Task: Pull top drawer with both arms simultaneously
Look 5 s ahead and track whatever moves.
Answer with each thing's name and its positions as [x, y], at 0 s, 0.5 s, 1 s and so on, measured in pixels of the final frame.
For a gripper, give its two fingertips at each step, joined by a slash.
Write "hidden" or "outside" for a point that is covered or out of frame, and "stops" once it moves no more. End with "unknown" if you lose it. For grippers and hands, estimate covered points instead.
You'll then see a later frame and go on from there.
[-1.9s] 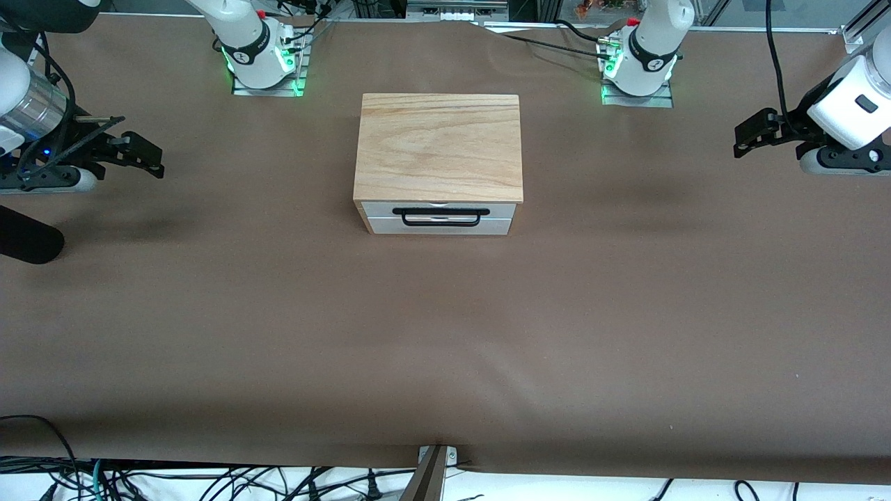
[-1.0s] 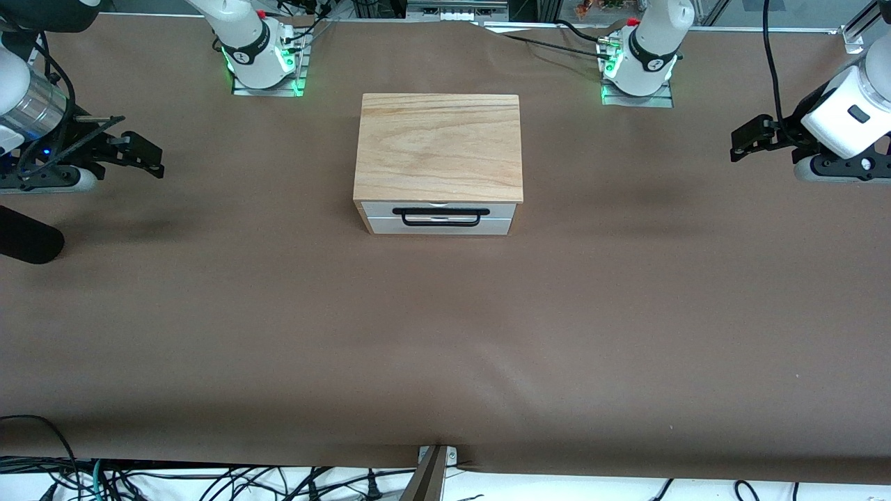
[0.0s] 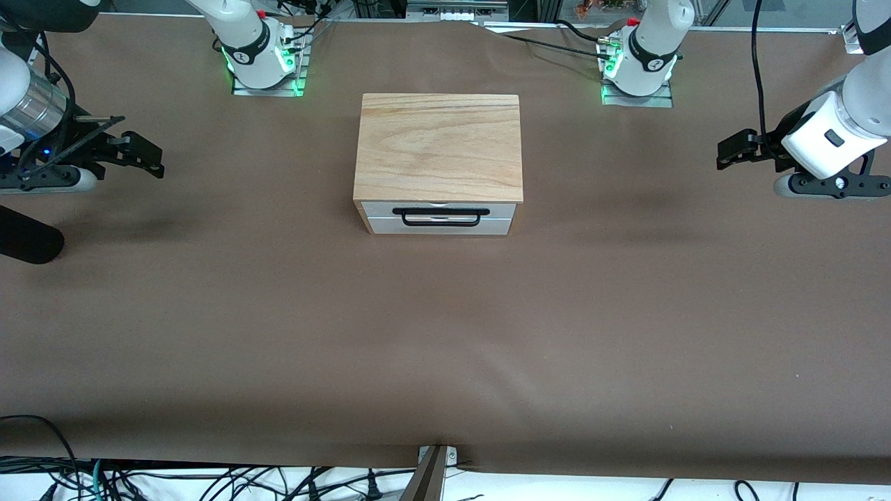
robot's left gripper: [720, 163]/[773, 165] [722, 165]/[775, 168] [712, 176]/[764, 180] [653, 228]/[691, 230] [577, 232]/[608, 236] [541, 237]/[558, 245] [500, 239]/[507, 250] [469, 220]/[473, 236] [467, 214]/[468, 226] stops
robot's right gripper: [105, 175]/[159, 174] [105, 175]/[159, 174] [105, 175]/[159, 174] [169, 182]/[218, 174] [272, 197]/[302, 187] [339, 225]/[351, 212] [380, 227]/[383, 212] [405, 227]/[404, 214] [410, 223]/[410, 217] stops

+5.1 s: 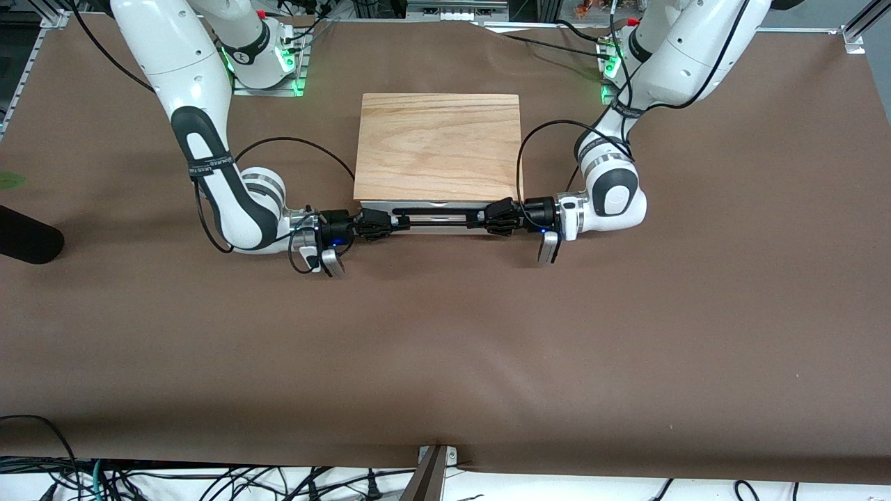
white-fronted wooden drawer with black handle: [440, 161] [440, 161] [440, 161] [440, 164] [440, 167] [440, 170] [440, 173] [440, 175] stops
robot's left gripper: [466, 220]/[466, 223] [466, 220]/[466, 223] [466, 220]/[466, 224] [467, 223]/[467, 226] [467, 228]/[467, 231] [468, 230]/[468, 234] [468, 232]/[468, 236] [469, 236]/[469, 239] stops
robot's right gripper: [410, 223]/[410, 220] [410, 224]/[410, 221] [410, 224]/[410, 221] [411, 227]/[411, 224] [411, 232]/[411, 229] [411, 234]/[411, 231] [411, 237]/[411, 234] [412, 241]/[412, 238] stops

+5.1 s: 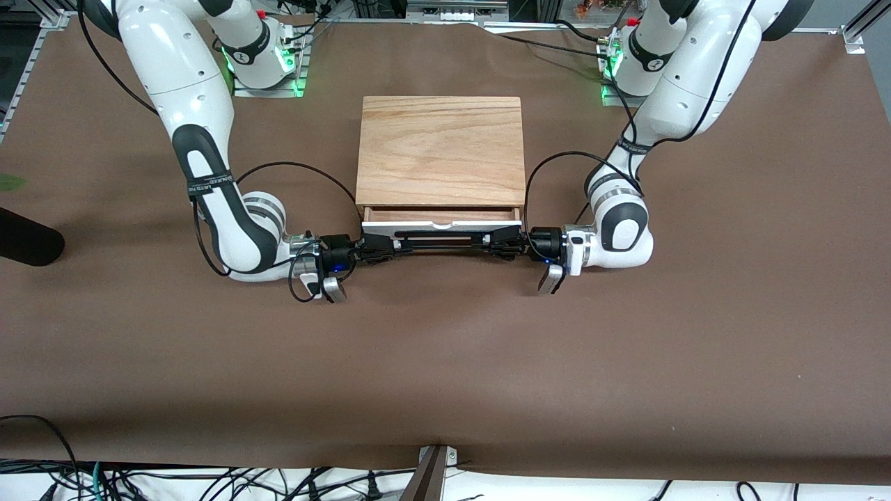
white-fronted wooden drawer with black handle: [441, 181] [441, 182] [437, 195] [437, 195] [437, 195] [437, 196] [437, 198] [437, 202] stops
robot's left gripper: [471, 241]/[470, 245] [472, 242]/[472, 245] [502, 261]/[502, 261] [503, 261]/[503, 261] [525, 254]/[525, 262] [534, 251]/[537, 260] [537, 250]/[539, 260] [544, 248]/[548, 258] [554, 245]/[560, 254] [559, 246]/[566, 255] [573, 261]/[586, 270]
robot's right gripper: [413, 247]/[413, 244] [412, 248]/[412, 245] [405, 260]/[405, 257] [405, 260]/[405, 257] [405, 260]/[405, 257] [405, 260]/[405, 258] [404, 263]/[404, 261] [404, 267]/[404, 264] [403, 274]/[403, 272] [388, 291]/[387, 287] [359, 295]/[362, 280]

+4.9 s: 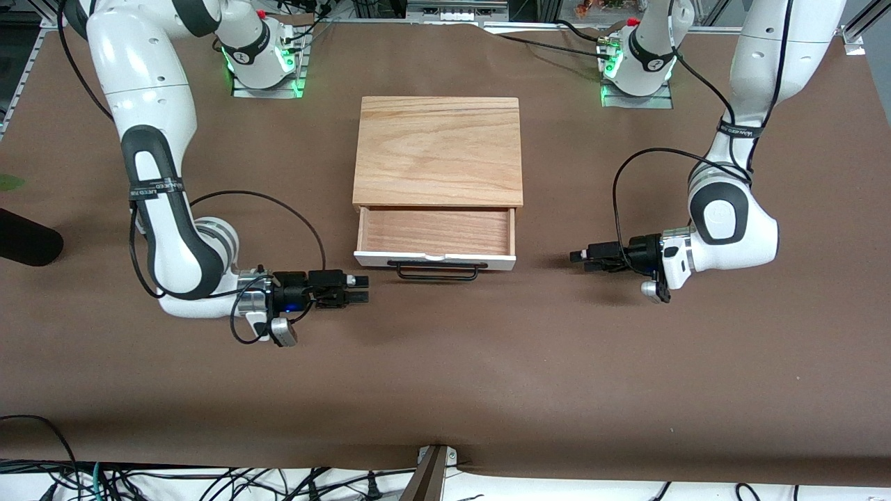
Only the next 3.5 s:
robot's left gripper: [571, 258]/[584, 267] [574, 259]/[589, 268] [592, 248]/[615, 258] [612, 229]/[646, 236] [668, 186]/[712, 193] [701, 170]/[751, 176] [705, 170]/[756, 176] [709, 171]/[761, 176]
robot's right gripper: [366, 295]/[368, 281] [303, 283]/[327, 266] [230, 251]/[275, 234] [135, 208]/[190, 197] [115, 207]/[171, 200] [93, 171]/[150, 166] [87, 165]/[143, 162] [85, 165]/[140, 163]

